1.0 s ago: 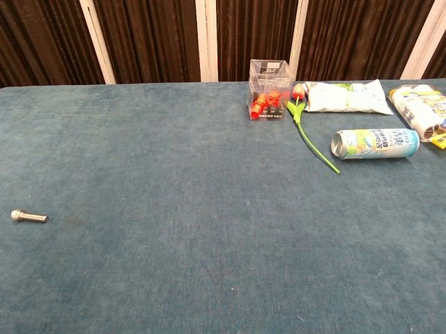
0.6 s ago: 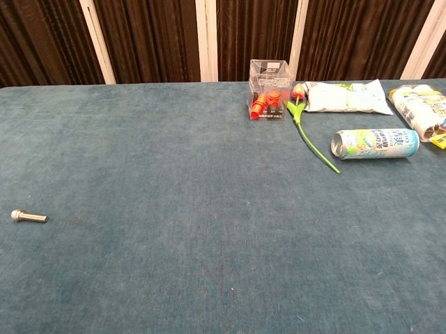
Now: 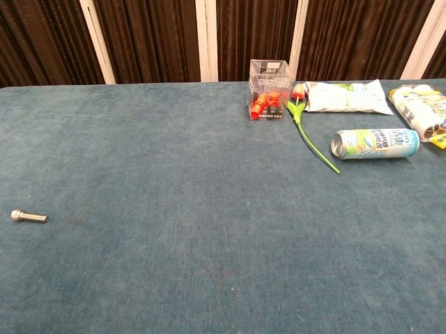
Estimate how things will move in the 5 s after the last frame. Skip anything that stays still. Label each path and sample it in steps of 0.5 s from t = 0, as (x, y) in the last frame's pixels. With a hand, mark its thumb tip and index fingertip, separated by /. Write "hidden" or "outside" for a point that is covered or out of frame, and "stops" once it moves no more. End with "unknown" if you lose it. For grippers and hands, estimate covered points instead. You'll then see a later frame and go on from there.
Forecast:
silver metal bolt: (29, 216) (29, 216) (29, 216) (29, 216) (29, 216) (29, 216) (29, 216) (28, 217) (29, 216) (22, 189) (21, 182)
five-fingered robot hand: outside outside (0, 186)/(25, 153) (18, 211)/(43, 181) (24, 220)/(41, 196) (31, 223)/(45, 203) (36, 227)/(46, 210) (40, 225)/(45, 216) (42, 223)/(46, 215) (22, 191)/(24, 182) (16, 180)/(17, 170)

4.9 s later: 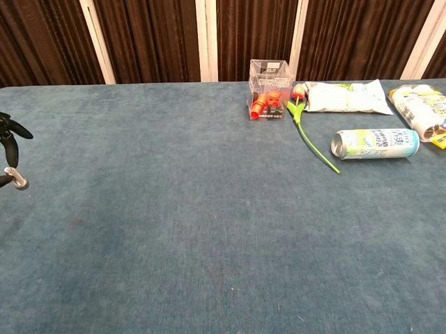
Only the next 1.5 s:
silver metal bolt: (17, 179) (37, 196) (39, 207) (39, 209)
five-fingered robot hand: (12, 177)/(13, 167) (31, 192)/(33, 183) (30, 200)/(36, 189) (6, 177)/(26, 156)

